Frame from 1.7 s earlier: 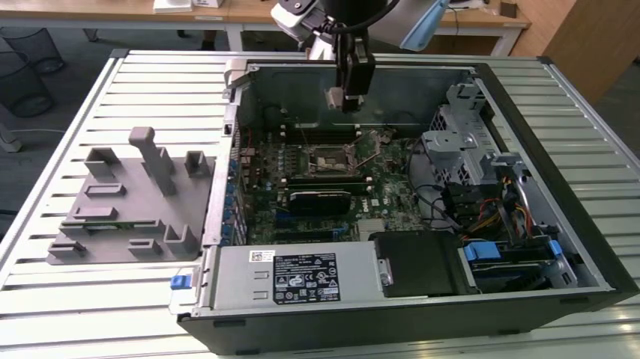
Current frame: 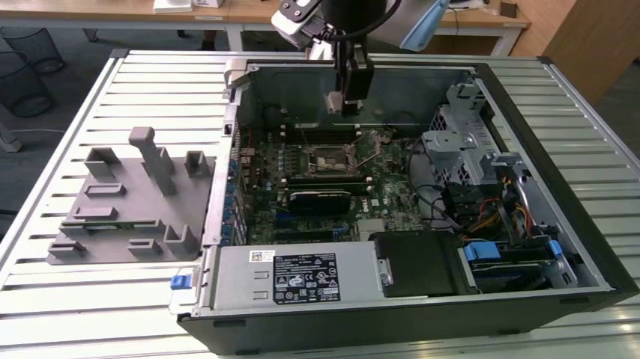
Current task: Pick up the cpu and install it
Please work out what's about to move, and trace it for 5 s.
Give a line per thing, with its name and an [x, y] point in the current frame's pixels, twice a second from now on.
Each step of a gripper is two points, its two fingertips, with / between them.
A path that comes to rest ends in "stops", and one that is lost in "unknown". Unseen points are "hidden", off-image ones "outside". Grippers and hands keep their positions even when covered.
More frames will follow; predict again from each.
square silver CPU: [344, 101] [344, 102] [343, 103] [343, 104] [342, 107] [342, 108] [342, 110] [342, 112] [341, 113] stops
gripper: [347, 120]/[342, 100] [347, 121]/[342, 102] [347, 122]/[342, 103] [347, 123]/[341, 104] [346, 125]/[341, 105] [346, 126]/[341, 107] [346, 128]/[341, 109] [346, 130]/[340, 111] stops

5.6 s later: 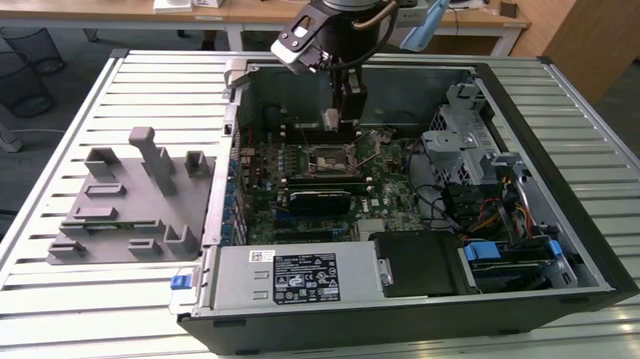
square silver CPU: [340, 119] [339, 120] [339, 120] [338, 120] [337, 119] [336, 122] [336, 125] [335, 129] [335, 131] stops
gripper: [343, 136]/[339, 117] [343, 137]/[338, 118] [343, 138]/[338, 119] [341, 137]/[338, 118] [340, 135]/[336, 117] [339, 138]/[336, 120] [338, 141]/[335, 123] [336, 144]/[333, 126] [336, 146]/[333, 128] stops

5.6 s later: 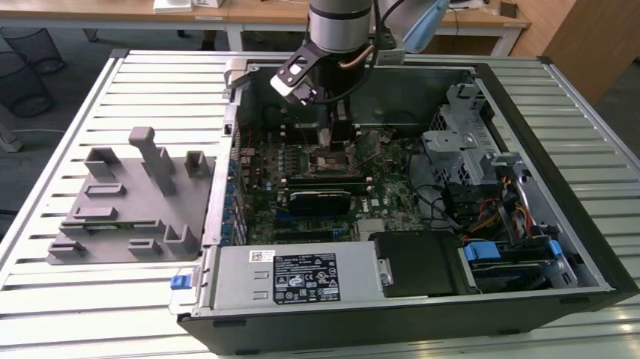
square silver CPU: [334, 137] [334, 138] [334, 140] [333, 142] [333, 144] [333, 147] [333, 148] stops
gripper: [335, 154]/[332, 136] [335, 155]/[332, 137] [335, 157]/[332, 139] [334, 159]/[332, 141] [334, 161]/[332, 143] [334, 163]/[331, 145] [334, 164]/[331, 146] stops

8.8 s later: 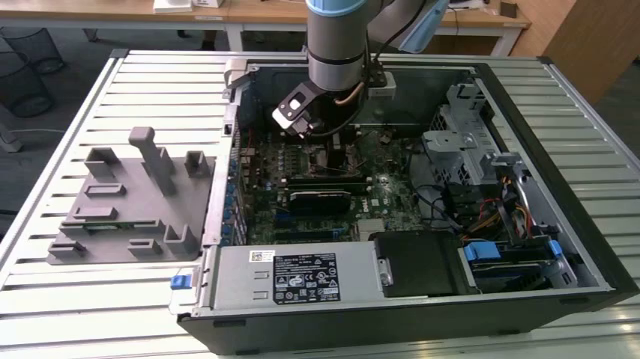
gripper: [332, 174]/[330, 157] [332, 175]/[330, 156] [332, 175]/[330, 155] [332, 174]/[330, 153] [332, 170]/[330, 151] [332, 165]/[331, 154] [331, 160]/[331, 157] [332, 157]/[332, 157] stops

